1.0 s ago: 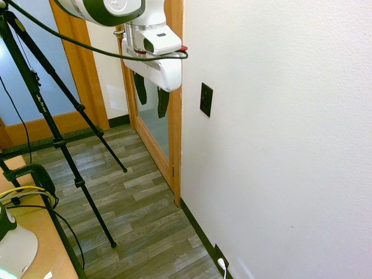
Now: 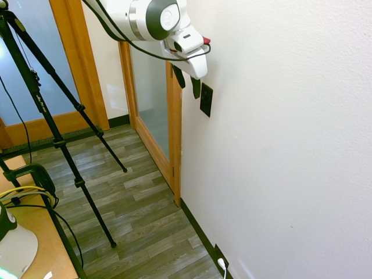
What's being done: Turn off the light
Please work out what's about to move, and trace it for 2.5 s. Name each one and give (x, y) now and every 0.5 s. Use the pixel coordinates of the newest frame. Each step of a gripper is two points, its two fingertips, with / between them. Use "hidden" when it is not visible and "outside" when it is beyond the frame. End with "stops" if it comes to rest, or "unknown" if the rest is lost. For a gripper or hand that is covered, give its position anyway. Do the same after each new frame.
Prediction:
gripper: (198, 96)/(186, 87) (205, 100)/(195, 92) (205, 101)/(196, 93) (206, 102)/(202, 99) (204, 96)/(203, 95) (204, 100)/(204, 100)

